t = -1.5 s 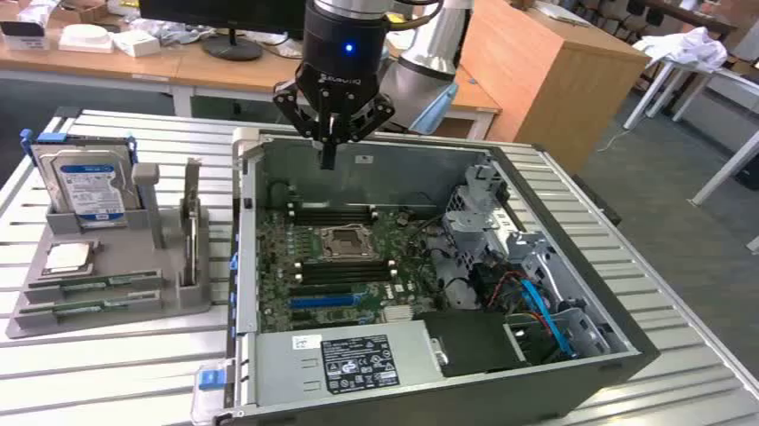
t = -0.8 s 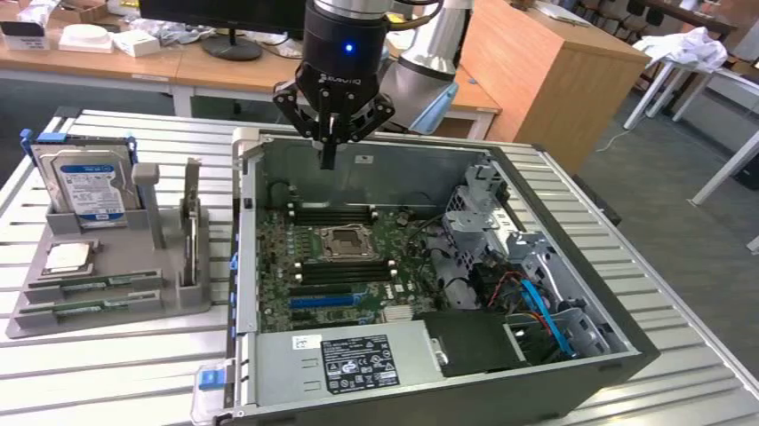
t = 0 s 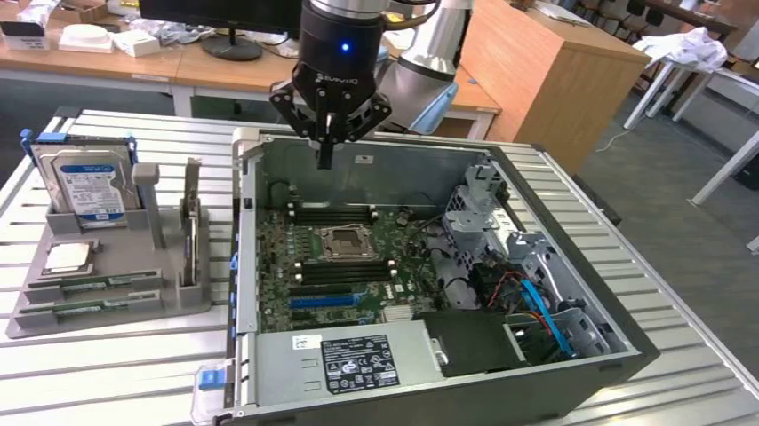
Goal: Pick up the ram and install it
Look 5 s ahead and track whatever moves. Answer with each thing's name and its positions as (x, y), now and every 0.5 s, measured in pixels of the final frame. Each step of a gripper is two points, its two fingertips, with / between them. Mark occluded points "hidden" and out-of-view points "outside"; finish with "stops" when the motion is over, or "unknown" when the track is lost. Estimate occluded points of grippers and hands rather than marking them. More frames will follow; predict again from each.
gripper: (324, 165)/(324, 165) (321, 165)/(321, 165) (316, 164)/(315, 164) (310, 164)/(310, 164) (305, 164)/(305, 164) (299, 164)/(298, 164) (292, 163)/(292, 163) (286, 163)/(286, 163) (279, 163)/(279, 163) (272, 163)/(272, 163) (265, 162)/(265, 162)

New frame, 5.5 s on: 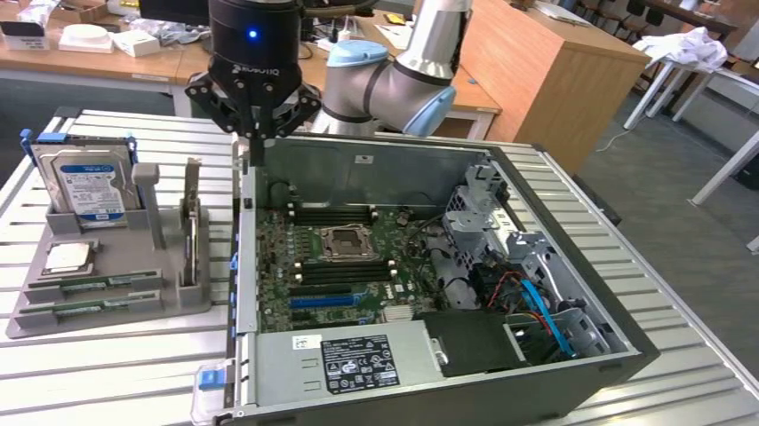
gripper: (258, 162)/(258, 162) (253, 162)/(253, 162) (247, 161)/(247, 161) (242, 161)/(242, 161) (236, 161)/(236, 161) (229, 161)/(229, 161) (220, 160)/(220, 160) (212, 160)/(212, 160) (204, 160)/(204, 160) (196, 159)/(196, 159) (188, 159)/(188, 159)

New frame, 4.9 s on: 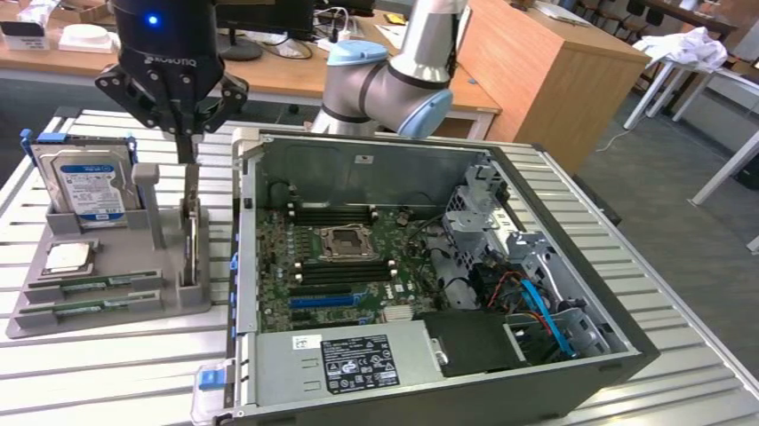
gripper: (190, 159)/(190, 159) (182, 159)/(182, 159) (174, 158)/(174, 158) (167, 158)/(167, 158) (159, 158)/(158, 158) (150, 157)/(150, 157) (141, 157)/(141, 157) (130, 156)/(130, 156) (120, 156)/(119, 156) (109, 156)/(109, 156) (99, 155)/(99, 155)

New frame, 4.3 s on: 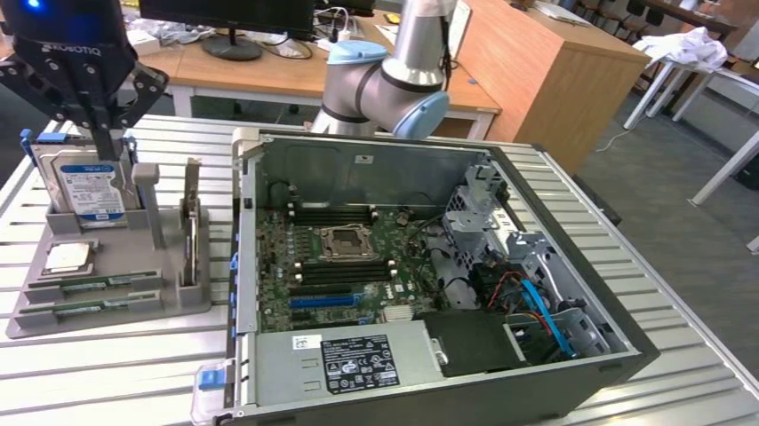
gripper: (113, 156)/(113, 156) (103, 155)/(103, 155) (93, 155)/(93, 155) (83, 154)/(83, 154) (73, 154)/(73, 154) (63, 153)/(63, 153) (50, 153)/(50, 153) (39, 153)/(38, 152) (28, 152)/(27, 152) (16, 151)/(16, 151) (6, 151)/(5, 151)

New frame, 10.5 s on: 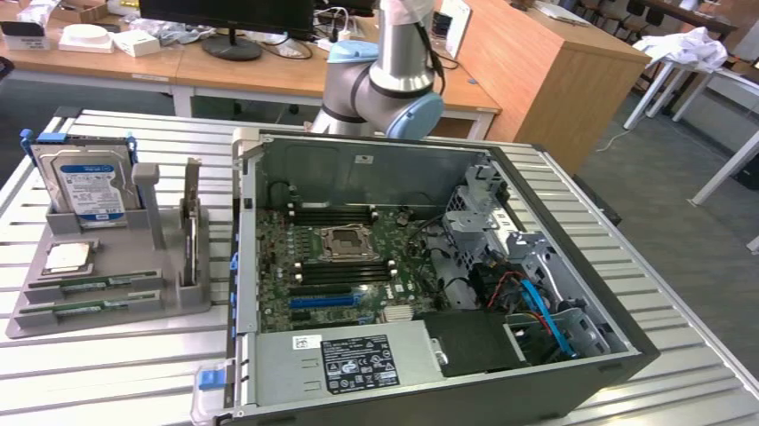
gripper: outside outside outside outside (4, 158)/(4, 158) (16, 160)/(16, 160) (26, 166)/(26, 166) (42, 170)/(41, 170) (60, 174)/(60, 174) (78, 178)/(78, 178) (82, 179)/(82, 179)

